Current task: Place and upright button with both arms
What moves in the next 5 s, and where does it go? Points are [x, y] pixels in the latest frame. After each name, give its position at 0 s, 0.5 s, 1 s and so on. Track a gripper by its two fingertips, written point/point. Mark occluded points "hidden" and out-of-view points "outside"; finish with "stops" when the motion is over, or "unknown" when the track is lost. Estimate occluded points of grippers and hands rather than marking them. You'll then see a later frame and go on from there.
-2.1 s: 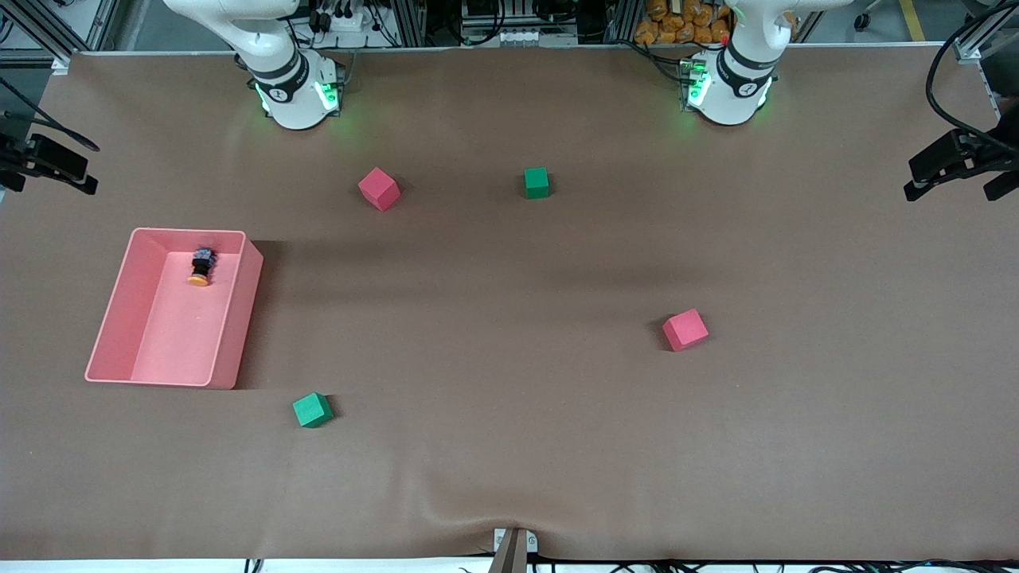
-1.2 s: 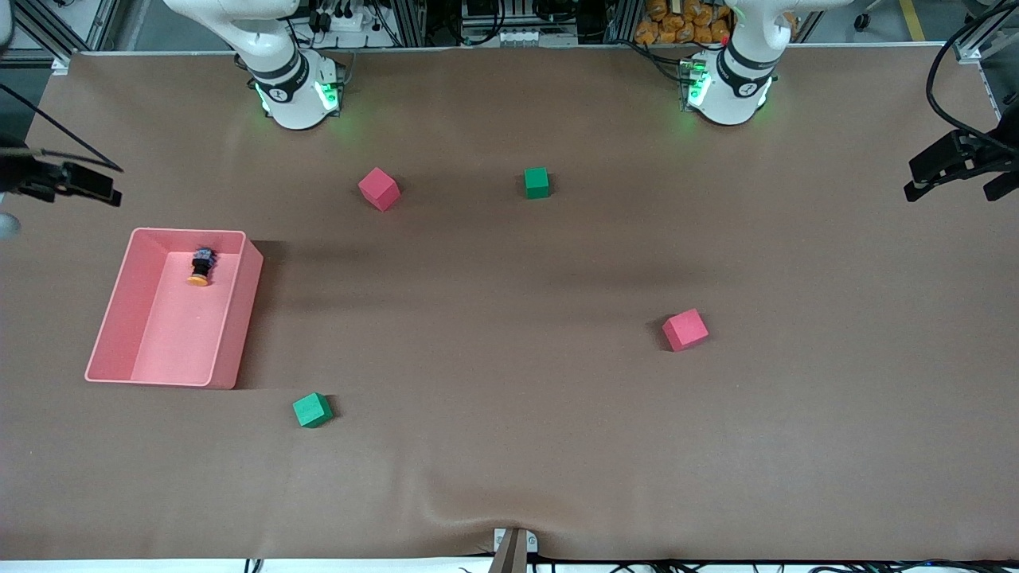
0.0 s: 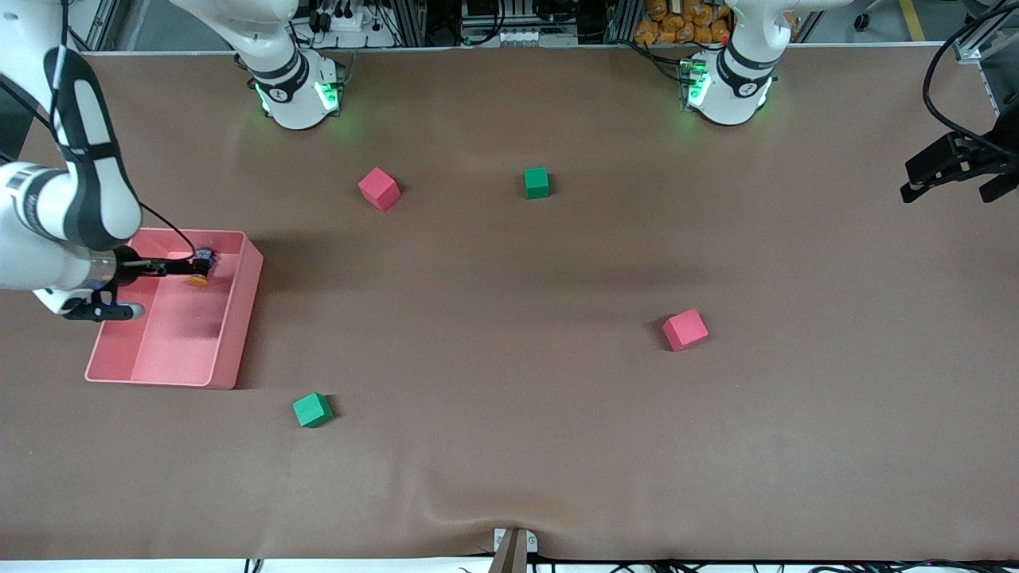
black push button with orange cap: [202, 266] [202, 266] [201, 266] [199, 267] [196, 267] [173, 283] [213, 305] [320, 314] [400, 314] [480, 315] [485, 318]
robot's left gripper: [907, 197]/[980, 196] [906, 197]/[979, 196] [905, 198]/[979, 196] [903, 199]/[976, 198] [902, 200]/[975, 199] [901, 200]/[974, 199] [901, 200]/[974, 199] [901, 201]/[974, 199] [897, 203]/[970, 202] [894, 204]/[966, 203] [890, 208]/[961, 208]
robot's right gripper: [146, 268]/[188, 268] [173, 274]/[212, 273] [182, 267]/[218, 267] [193, 264]/[216, 264] [194, 264]/[211, 264] [155, 276]/[174, 275] [194, 308]/[215, 302] [335, 319]/[353, 309] [443, 326]/[460, 318] [481, 309]/[500, 307] [472, 318]/[490, 318]

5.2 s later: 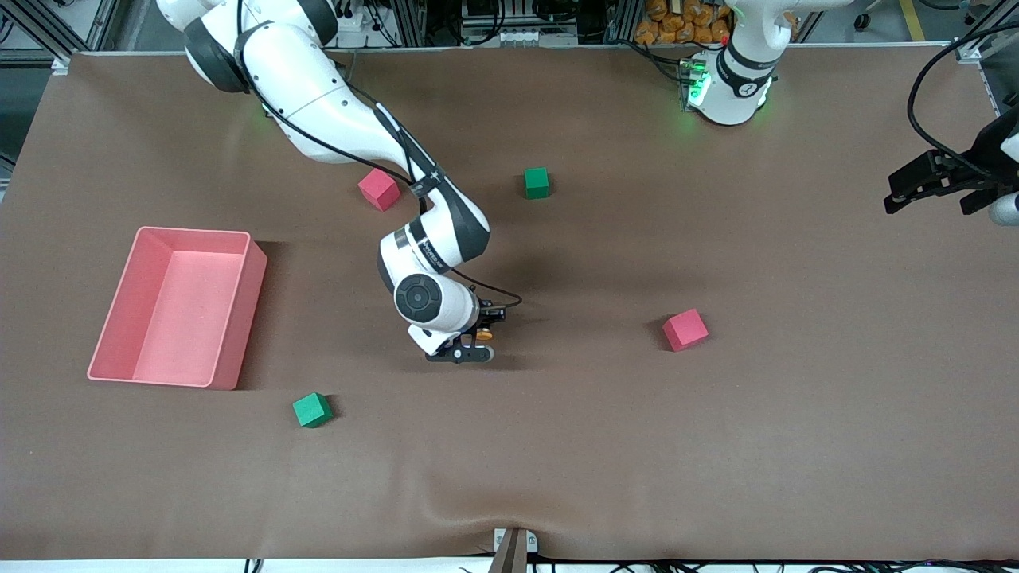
robot's left gripper: [890, 208]/[960, 208] [883, 208]/[952, 208] [800, 243]/[862, 248] [675, 266]/[732, 271] [596, 274]/[648, 274] [541, 277]/[590, 278] [506, 278]/[553, 281] [487, 282]/[532, 285] [477, 297]/[519, 298] [469, 304]/[512, 305] [467, 313]/[509, 314]
robot's right gripper: [470, 317]/[495, 317] [460, 329]/[502, 328] [376, 323]/[425, 323] [237, 298]/[292, 299] [94, 275]/[153, 277] [6, 190]/[74, 189] [24, 176]/[90, 173] [32, 177]/[96, 175] [32, 180]/[96, 178] [26, 186]/[91, 184] [20, 193]/[85, 192]

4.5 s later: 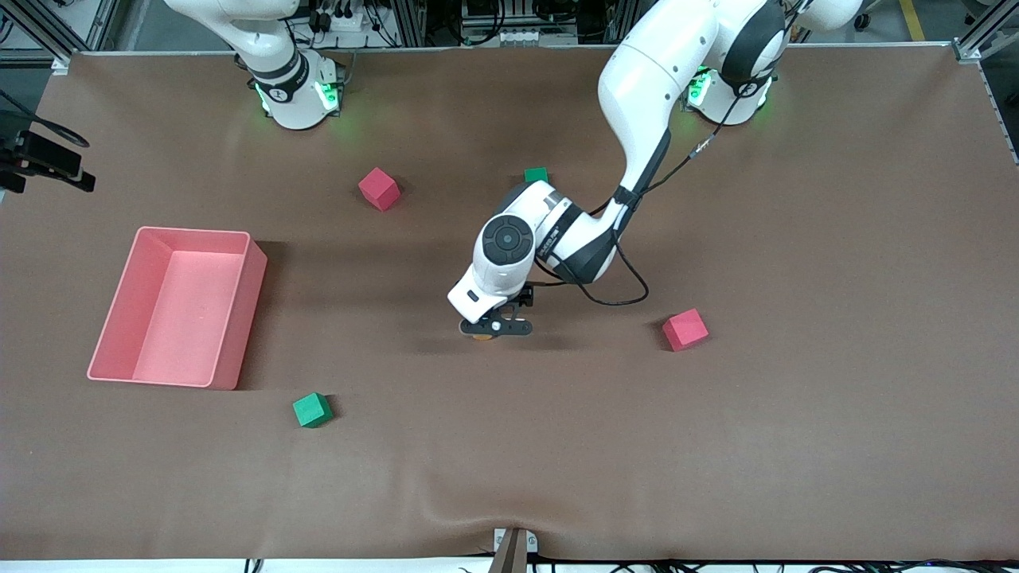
black push button with orange cap: [482, 320] hidden hidden hidden hidden hidden hidden hidden [501, 343] stops
robot's left gripper: [469, 304]/[512, 305] [467, 313]/[509, 314] [463, 312]/[503, 314] [466, 313]/[499, 314] [467, 313]/[498, 315] [472, 315]/[492, 316] [473, 316]/[490, 317] [472, 319]/[490, 320] [499, 341]/[519, 341] [491, 345]/[512, 341] [481, 334]/[501, 330]
robot's right gripper: [26, 185]/[91, 184] [20, 193]/[86, 192] [14, 192]/[80, 192] [11, 191]/[77, 192] [11, 192]/[77, 192] [6, 191]/[72, 192] [4, 191]/[70, 192] [8, 193]/[74, 193] [6, 192]/[72, 193] outside/[64, 189] outside/[65, 189]

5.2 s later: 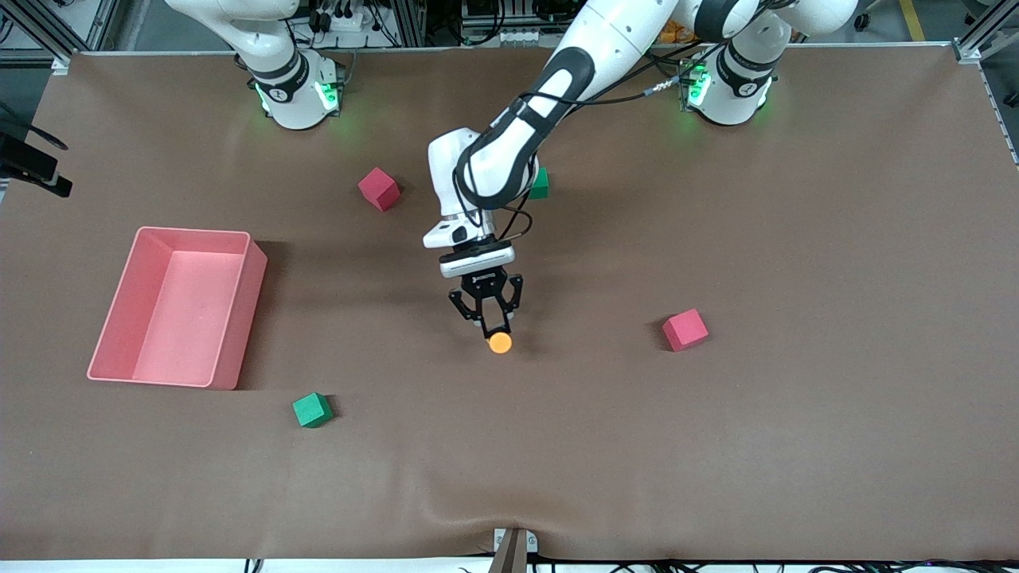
black push button with orange cap: [500, 339] [503, 331] [506, 318] [511, 317] stops
robot's left gripper: [488, 337]/[507, 332] [492, 331]/[511, 325] [497, 320]/[515, 314] [501, 319]/[518, 313] [505, 318]/[522, 312] [503, 316]/[519, 311] [502, 316]/[520, 310] [492, 312]/[520, 304] [473, 299]/[513, 287] [472, 276]/[510, 261] [477, 266]/[517, 247]

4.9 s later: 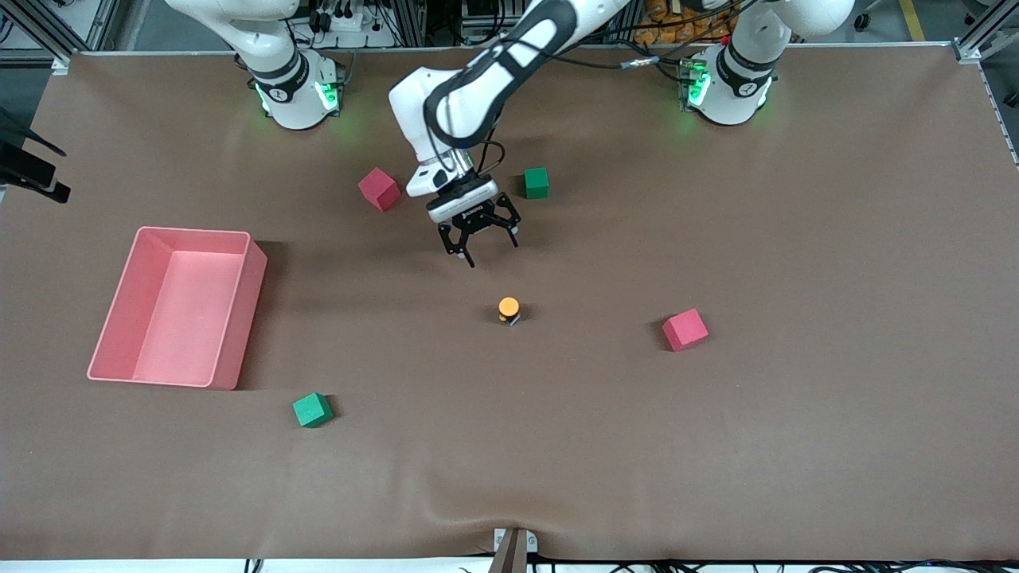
robot's left gripper: [475, 266]/[514, 247] [508, 287]/[553, 266] [577, 312]/[631, 293] [680, 341]/[740, 328] [788, 314]/[853, 310] [880, 237]/[947, 235] [941, 174]/[1015, 179] [941, 164]/[1016, 167] [920, 181]/[994, 182] [920, 187]/[991, 182] [916, 189]/[987, 181]
robot's right gripper: outside/[64, 196] outside/[64, 196] [0, 195]/[67, 196] [1, 195]/[67, 196] outside/[67, 196] [3, 193]/[70, 194] outside/[59, 193] outside/[48, 193] outside/[54, 194] stops

